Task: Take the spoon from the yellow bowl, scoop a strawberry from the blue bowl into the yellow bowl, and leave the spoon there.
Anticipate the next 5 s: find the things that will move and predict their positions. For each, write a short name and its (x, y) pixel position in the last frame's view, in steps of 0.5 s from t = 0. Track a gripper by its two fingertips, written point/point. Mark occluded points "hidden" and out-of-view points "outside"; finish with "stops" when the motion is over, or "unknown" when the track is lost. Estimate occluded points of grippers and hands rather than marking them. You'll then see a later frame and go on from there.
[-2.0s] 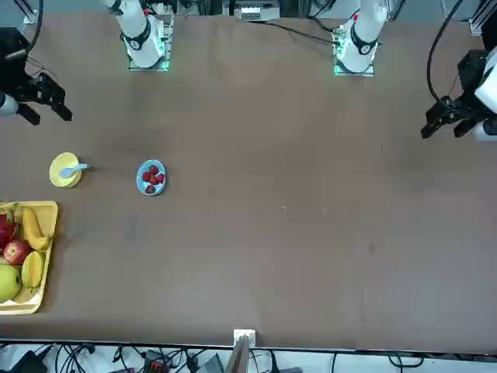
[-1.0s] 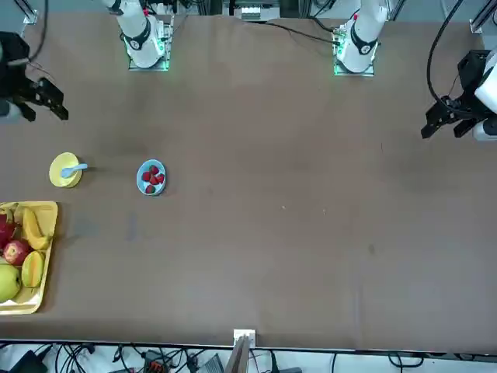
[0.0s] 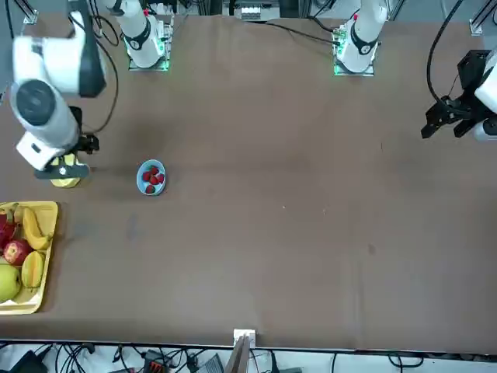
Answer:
left gripper: (71, 152)/(95, 151) (83, 158)/(104, 161) (78, 158)/(90, 169) (79, 159)/(87, 170) (78, 160)/(85, 170) (76, 160)/(83, 170) (74, 160)/(82, 170) stops

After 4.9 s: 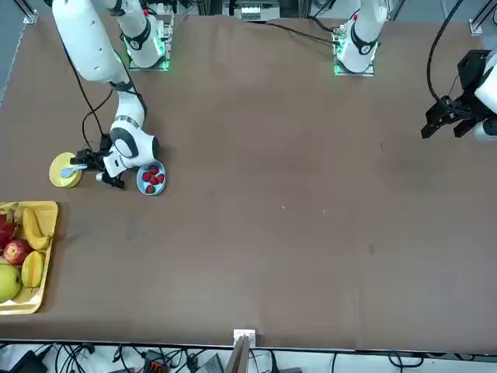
light blue spoon: (72, 170) (72, 170) (72, 170) (72, 170) (71, 170) (63, 173) (50, 176) (47, 174) (48, 173) hidden hidden
left gripper: (71, 161)/(80, 170) (71, 162)/(78, 170) (70, 163)/(77, 169) (70, 164)/(75, 169) (71, 166)/(75, 169) (64, 169)/(67, 172) (50, 172)/(54, 175) (46, 170)/(50, 173) (46, 168)/(51, 170) (47, 167)/(51, 168) (57, 168)/(61, 168)

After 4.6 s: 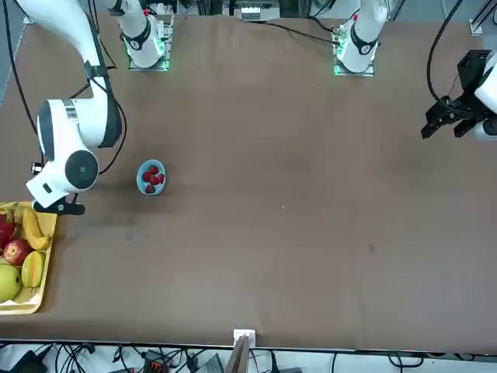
light blue spoon: hidden hidden hidden hidden hidden hidden (125, 176) (127, 177) (125, 177) (131, 183) (141, 180)
left gripper: (47, 166)/(51, 168) (60, 168)/(64, 169) (74, 170)/(78, 169) (88, 173)/(91, 170) (100, 174)/(103, 171) (109, 176)/(113, 173) (118, 177)/(120, 173) (121, 177)/(123, 174) (120, 177)/(123, 174) (126, 181)/(129, 178) (136, 178)/(139, 175)

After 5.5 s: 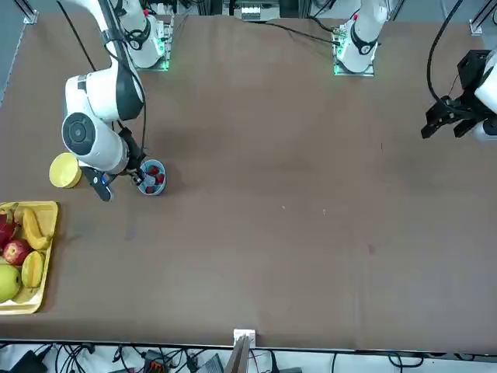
left gripper: (141, 176)/(144, 173) (143, 177)/(146, 174) (144, 178)/(147, 175) (145, 179)/(148, 176) (146, 179)/(149, 176) (147, 179)/(150, 176) (147, 179)/(150, 176) (148, 178)/(151, 175) (149, 177)/(152, 174) stops

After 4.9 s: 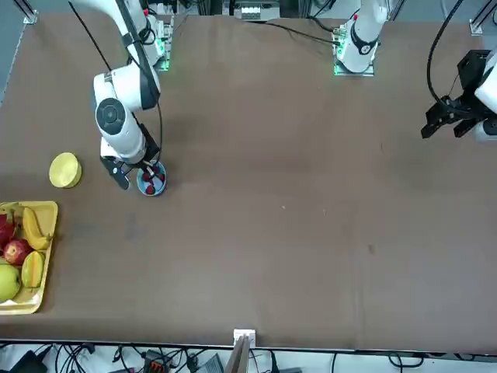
left gripper: (152, 176)/(155, 174) (153, 175)/(157, 173) (155, 174)/(158, 173) (156, 173)/(160, 173) (157, 172)/(160, 173) (158, 171)/(162, 173) (159, 169)/(162, 172) (159, 168)/(163, 170) (160, 166)/(164, 169) stops

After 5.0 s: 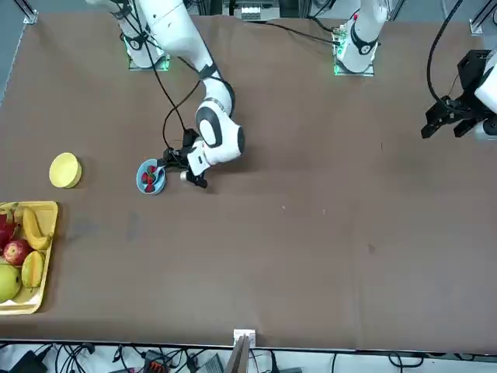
light blue spoon: (157, 172) (157, 173) (156, 172) (155, 170) (153, 167) (148, 162) (131, 161) (107, 157) (81, 157) (66, 158) (62, 159)
red strawberry: (151, 177) (151, 178) (150, 177) (149, 175) (147, 172) (142, 166) (125, 164) (101, 159) (75, 160) (62, 160) (60, 159)
left gripper: (158, 163)/(162, 166) (161, 166)/(164, 169) (159, 164)/(163, 168) (159, 162)/(163, 166) (159, 159)/(162, 162) (154, 154)/(158, 158) (135, 153)/(139, 157) (109, 150)/(113, 153) (82, 151)/(86, 155) (66, 152)/(70, 155) (61, 155)/(65, 156)

